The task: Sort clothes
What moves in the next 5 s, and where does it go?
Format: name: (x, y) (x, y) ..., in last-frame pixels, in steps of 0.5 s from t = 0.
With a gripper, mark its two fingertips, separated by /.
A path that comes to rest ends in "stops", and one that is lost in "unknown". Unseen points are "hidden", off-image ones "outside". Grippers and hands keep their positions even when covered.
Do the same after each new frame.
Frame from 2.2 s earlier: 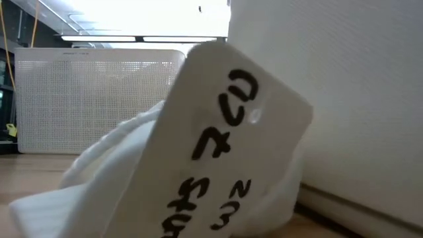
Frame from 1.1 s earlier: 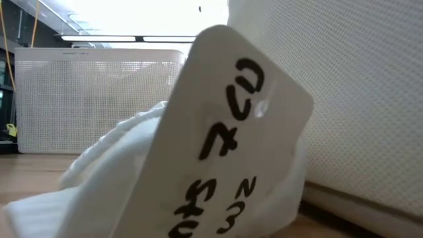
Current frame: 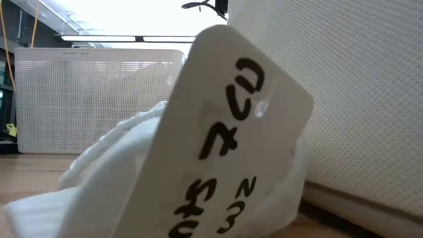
white garment with handwritten tag: (182, 165) (182, 165) (182, 165) (182, 165) (182, 165) (182, 165) (183, 165) (204, 162) (231, 147) (226, 145) (226, 145)
beige fabric bin: (336, 102) (336, 102) (336, 102) (336, 102) (336, 102) (336, 102) (336, 102) (334, 100) (345, 93) stops
robot's right gripper: (242, 91)/(263, 93) (246, 125)/(268, 120) (244, 169)/(264, 163) (279, 119)/(280, 118) outside outside outside (370, 86)/(371, 85) (341, 104)/(345, 105) (315, 31)/(335, 46) outside/(232, 13)

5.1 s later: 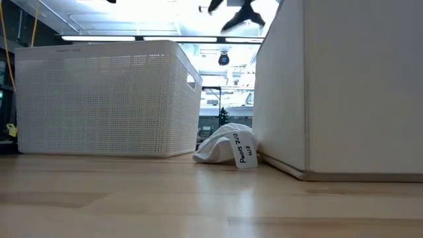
white garment with handwritten tag: (226, 145) (226, 145) (216, 146) (216, 146) (216, 146) (210, 147) (211, 145) (234, 79) hidden hidden hidden
beige fabric bin: (345, 91) (345, 91) (338, 91) (338, 91) (338, 91) (334, 91) (334, 91) (337, 90) stops
robot's right gripper: (210, 18)/(222, 34) (216, 99)/(220, 104) (224, 132)/(225, 133) (221, 99)/(226, 100) (234, 122)/(240, 127) (226, 139)/(231, 143) (231, 134)/(231, 134) (241, 43)/(241, 43) outside outside (340, 50)/(341, 50)

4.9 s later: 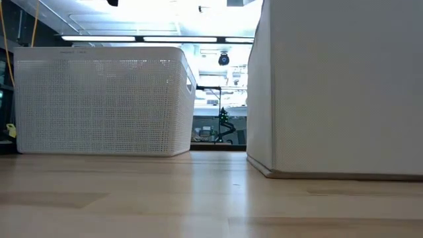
beige fabric bin: (338, 90) (338, 90) (338, 90) (338, 90) (327, 94) (300, 100) (282, 102) (275, 104) stops
robot's right gripper: (336, 35)/(336, 35) (326, 27)/(334, 39) (346, 39)/(349, 41) (293, 96)/(293, 96) (271, 105)/(271, 105) (229, 117)/(229, 117) (227, 82)/(227, 82) (236, 63)/(240, 66) (261, 47)/(270, 53) (273, 2)/(273, 3) (290, 80)/(290, 80)

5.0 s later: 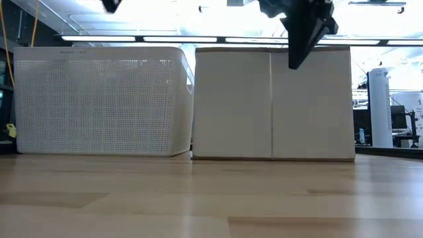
robot's left gripper: outside (116, 79)/(116, 78) (135, 99)/(135, 99) (147, 33)/(147, 33) (133, 3)/(133, 3) (119, 48)/(119, 48) (118, 60)/(118, 60) stops
robot's right gripper: (290, 80)/(290, 80) (277, 77)/(277, 77) (279, 89)/(279, 89) (277, 44)/(277, 44) outside outside outside (318, 16)/(318, 16) (330, 25)/(330, 25) (339, 30)/(339, 30) (344, 99)/(344, 99)

